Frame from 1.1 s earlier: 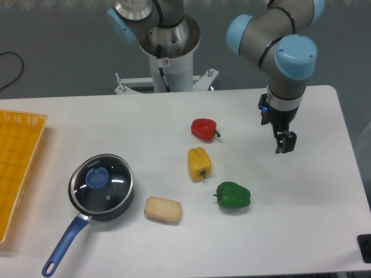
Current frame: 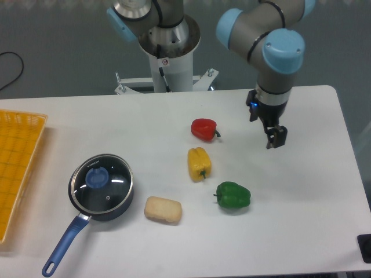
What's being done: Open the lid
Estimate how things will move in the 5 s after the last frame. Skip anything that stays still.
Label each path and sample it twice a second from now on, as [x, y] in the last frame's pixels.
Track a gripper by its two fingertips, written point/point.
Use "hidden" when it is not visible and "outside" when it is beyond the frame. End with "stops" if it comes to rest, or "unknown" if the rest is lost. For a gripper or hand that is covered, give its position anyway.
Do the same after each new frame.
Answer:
gripper: [270, 146]/[254, 121] [245, 146]/[227, 122] [213, 153]/[195, 130] [191, 161]/[173, 138] [164, 169]/[145, 146] [141, 178]/[121, 156] [131, 182]/[109, 162] [121, 182]/[101, 162] [114, 184]/[94, 163] [110, 188]/[90, 167] [109, 189]/[89, 168]

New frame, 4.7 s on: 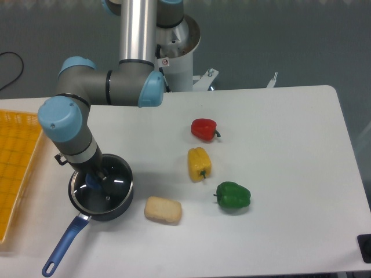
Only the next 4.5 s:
glass lid with blue knob: [101, 184] [101, 184] [101, 184] [101, 184] [101, 183] [100, 183] [98, 181] [101, 179] [106, 178] [129, 173]
gripper: [109, 189]/[89, 168] [109, 189]/[90, 168] [109, 190]/[91, 170] [108, 189]/[92, 171] [108, 188]/[93, 172] [107, 188]/[94, 173] [106, 187]/[94, 174] [105, 186]/[93, 173] [110, 184]/[97, 171] [136, 178]/[124, 165]

